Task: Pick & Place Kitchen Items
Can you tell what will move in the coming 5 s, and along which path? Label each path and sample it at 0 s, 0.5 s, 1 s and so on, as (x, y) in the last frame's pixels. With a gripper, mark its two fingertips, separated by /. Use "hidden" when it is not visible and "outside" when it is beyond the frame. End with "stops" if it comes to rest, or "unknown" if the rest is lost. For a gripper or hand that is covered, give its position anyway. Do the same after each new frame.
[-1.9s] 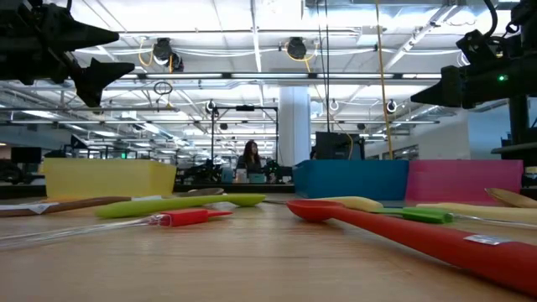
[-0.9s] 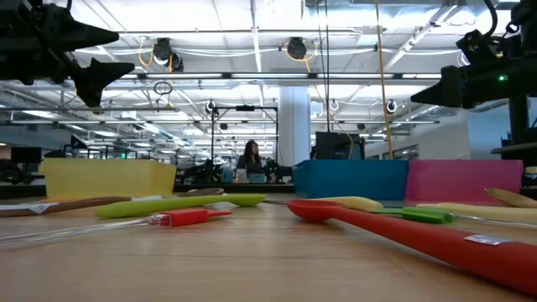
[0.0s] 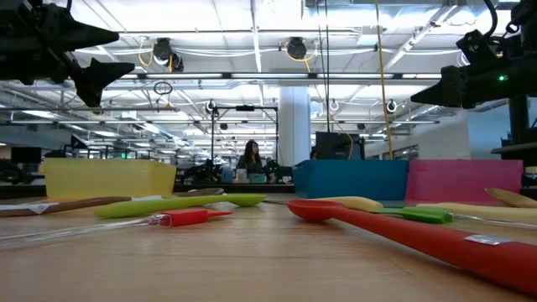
robot's left gripper: (135, 66)/(119, 38) (135, 66)/(119, 38) (135, 66)/(119, 38) (135, 66)/(119, 38) (136, 63)/(121, 40) (136, 49)/(124, 28) (136, 70)/(136, 58) (135, 77)/(137, 64) (142, 53)/(140, 35) (188, 48)/(193, 32) (217, 85)/(227, 82)
robot's right gripper: (414, 105)/(414, 105) (414, 105)/(414, 105) (414, 105)/(414, 105) (414, 105)/(414, 105) (414, 105)/(414, 105) (413, 94)/(413, 94) (410, 94)/(410, 94) (409, 67)/(409, 67) (402, 46)/(400, 51) (372, 53)/(371, 57) (366, 69)/(365, 73)

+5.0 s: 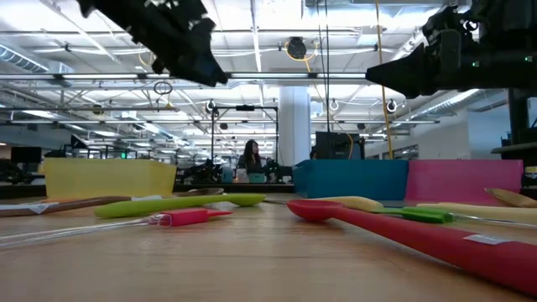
small pale wooden utensil: hidden hidden hidden (186, 186) (177, 156) (168, 126) (150, 114) (117, 132) hidden hidden hidden
robot's left gripper: (217, 85)/(227, 82) (216, 152)/(228, 152) (197, 185)/(213, 185) (196, 200)/(211, 202) (206, 198)/(210, 198) (213, 122)/(217, 122) (153, 119)/(157, 119) (127, 138)/(131, 139) (112, 172)/(117, 173) (98, 180)/(103, 181) (96, 180)/(104, 181)

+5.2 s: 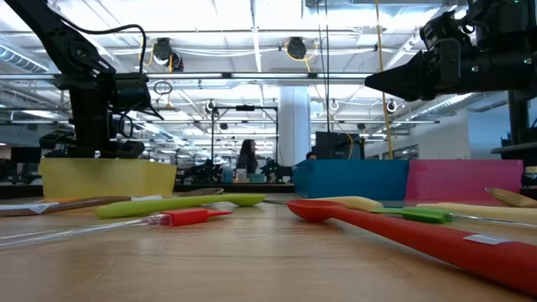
robot's left gripper: (96, 180)/(104, 181) (98, 179)/(106, 180) (123, 171)/(130, 172) (169, 117)/(175, 114) (191, 92)/(195, 87) (188, 93)/(192, 89) (188, 93)/(192, 89) (188, 99)/(193, 96) (193, 114)/(197, 111) stops
robot's right gripper: (366, 77)/(365, 80) (366, 77)/(365, 79) (370, 60)/(368, 64) (365, 28)/(361, 35) (303, 61)/(303, 66) (324, 160)/(326, 163) (318, 166)/(319, 169) (309, 160)/(312, 165) (326, 173)/(329, 178) (320, 199)/(324, 202) (321, 194)/(323, 199)

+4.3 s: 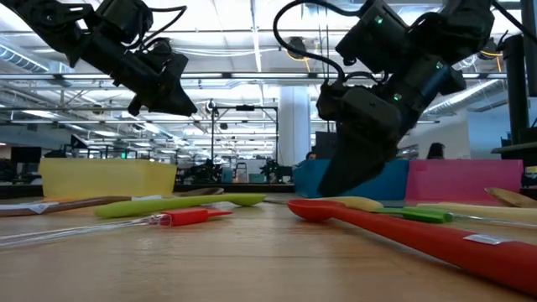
wooden-handled metal utensil: (331, 203) (335, 203) (340, 202) (345, 201) (350, 200) (350, 199) (330, 201) (326, 201) (326, 201) (335, 200) (339, 200)
long light wooden spoon: (487, 213) (490, 213) (494, 213) (496, 213) stops
robot's left gripper: (193, 114)/(197, 111) (193, 114)/(197, 111) (192, 116)/(196, 113) (191, 116)/(196, 114) (191, 117)/(196, 114) (195, 113)/(199, 110) (202, 104)/(205, 101) stops
robot's right gripper: (322, 190)/(326, 195) (319, 196)/(323, 198) (329, 193)/(330, 196) (345, 202)/(343, 202) (351, 204)/(350, 200) (341, 187)/(341, 186) (304, 89)/(304, 89) (326, 134)/(325, 136) (326, 195)/(327, 196) (332, 196)/(333, 196) (356, 209)/(354, 204)

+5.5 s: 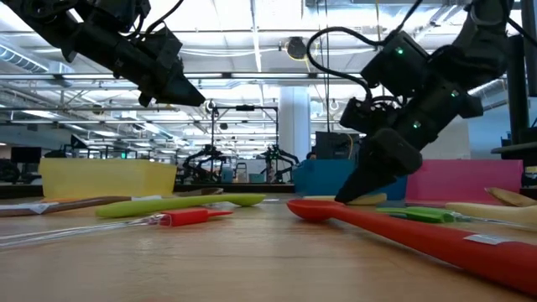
wooden-handled metal utensil: (336, 200) (334, 166) (333, 132) (325, 99) (315, 66) (305, 33) (286, 26) (281, 28) (281, 28) (244, 62) (199, 104)
robot's left gripper: (202, 103)/(205, 101) (202, 103)/(205, 100) (202, 103)/(205, 100) (206, 97)/(209, 93) (248, 51)/(249, 45) (268, 36)/(271, 24) (274, 27)/(278, 12) (274, 14)/(276, 4) (274, 9)/(275, 6) (272, 41)/(274, 39) (226, 75)/(228, 73)
robot's right gripper: (359, 217)/(358, 216) (343, 193)/(343, 192) (334, 136)/(335, 136) (319, 61)/(320, 62) (312, 37)/(313, 40) (305, 35)/(305, 38) (280, 20)/(281, 23) (275, 21)/(276, 24) (275, 21)/(276, 24) (274, 50)/(278, 54) (278, 71)/(283, 72)

